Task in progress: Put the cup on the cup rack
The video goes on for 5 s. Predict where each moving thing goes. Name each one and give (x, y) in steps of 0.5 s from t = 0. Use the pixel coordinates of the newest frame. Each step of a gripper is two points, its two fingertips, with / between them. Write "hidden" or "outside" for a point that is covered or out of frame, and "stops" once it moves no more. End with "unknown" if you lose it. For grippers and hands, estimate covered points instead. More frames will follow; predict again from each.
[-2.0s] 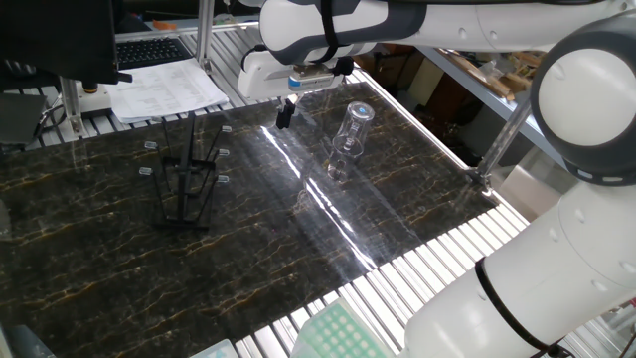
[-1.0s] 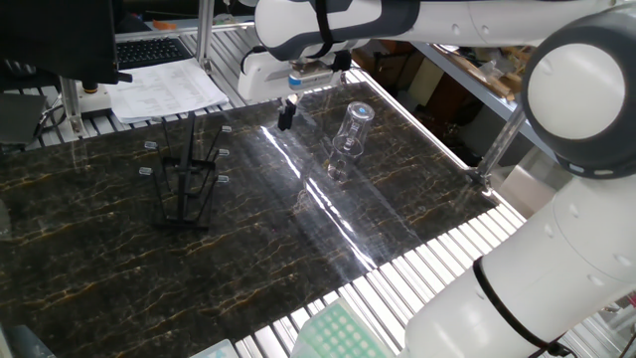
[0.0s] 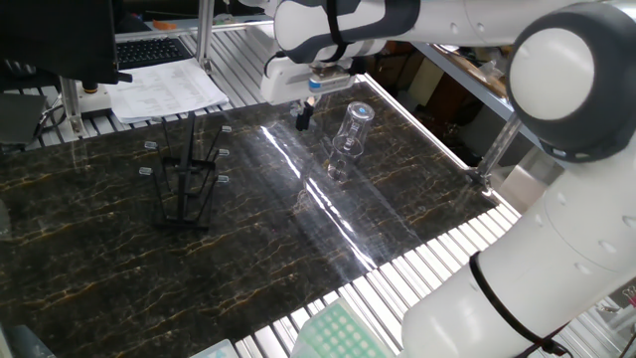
gripper: (301, 129)/(301, 129) (311, 128)/(311, 128) (309, 124)/(309, 124) (309, 122)/(309, 122) (310, 123)/(310, 123) (310, 123)/(310, 123) (310, 124)/(310, 124) (310, 123)/(310, 123) (317, 121)/(317, 121) (323, 121)/(323, 121) (326, 120)/(326, 120)

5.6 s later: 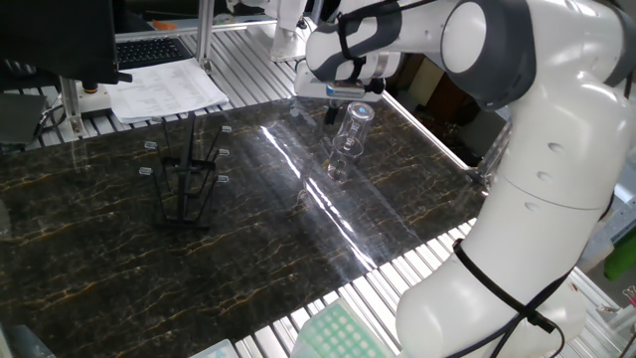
gripper: (328, 123)/(328, 123) (329, 124)/(329, 124) (333, 125)/(333, 125) (342, 126)/(342, 126) (344, 127)/(344, 127) (343, 128)/(343, 128) (342, 128)/(342, 128) (344, 128)/(344, 128) (354, 130)/(354, 130) stops

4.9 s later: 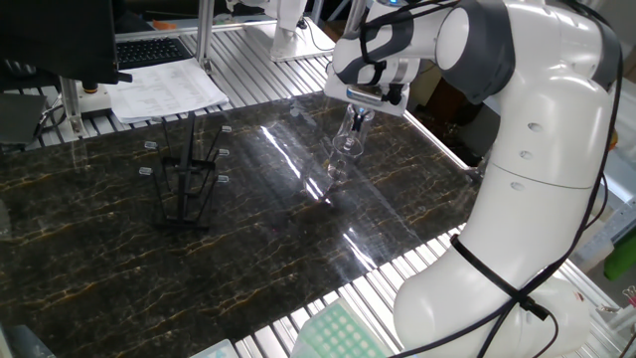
gripper: (355, 131)/(355, 131) (355, 131)/(355, 131) (355, 131)/(355, 131) (369, 134)/(339, 124) (367, 137)/(338, 128) stops

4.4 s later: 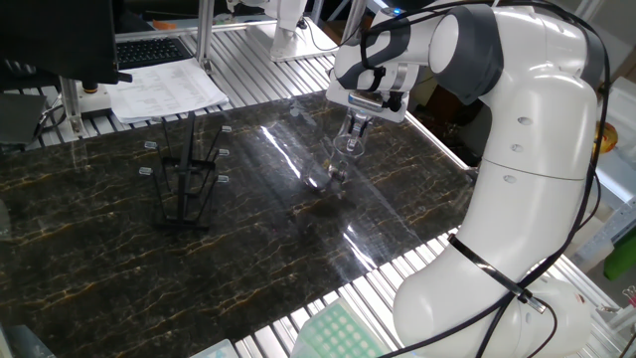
clear glass cup: (355, 129) (355, 129) (353, 128) (352, 123) (347, 113) (341, 107) (338, 106) (340, 107) (340, 107) (336, 106) (318, 105)
gripper: (369, 140)/(340, 130) (369, 140)/(340, 130) (356, 135)/(352, 134) (354, 130)/(349, 128) (355, 122)/(350, 120) (349, 112)/(344, 111) (346, 110)/(341, 110) (348, 111)/(342, 110) (348, 111)/(343, 110) (346, 110)/(341, 110) (334, 108)/(329, 108)

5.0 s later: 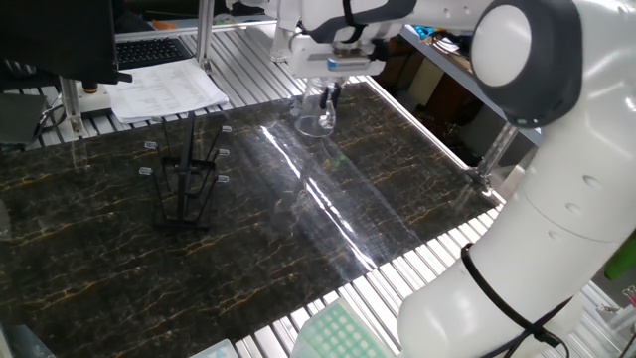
clear glass cup: (318, 105) (305, 109) (290, 113) (285, 114) (277, 115) (261, 121) (250, 128) (244, 132) (241, 135) (233, 142) (225, 149)
gripper: (331, 107)/(326, 108) (316, 108)/(310, 109) (299, 114)/(293, 115) (298, 114)/(292, 115) (294, 114)/(289, 116) (279, 119)/(273, 121) (264, 130)/(258, 131) (260, 131)/(254, 132) (255, 135)/(249, 136) (249, 141)/(243, 142) (238, 146)/(232, 147)

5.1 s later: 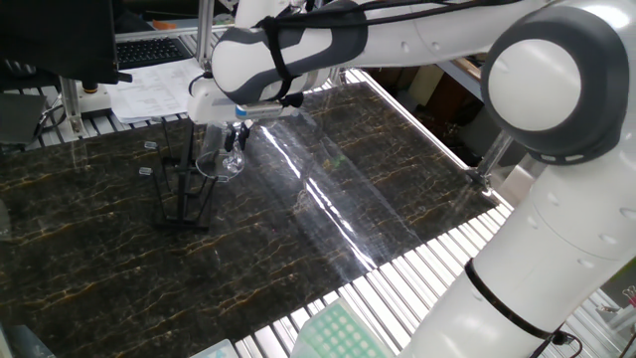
clear glass cup: (224, 150) (227, 153) (225, 158) (223, 164) (222, 169) (221, 173) stops
gripper: (237, 147)/(231, 148) (241, 154)/(235, 155) (240, 162)/(234, 162) (237, 165)/(232, 165) (235, 171)/(230, 172) (235, 173)/(229, 174) stops

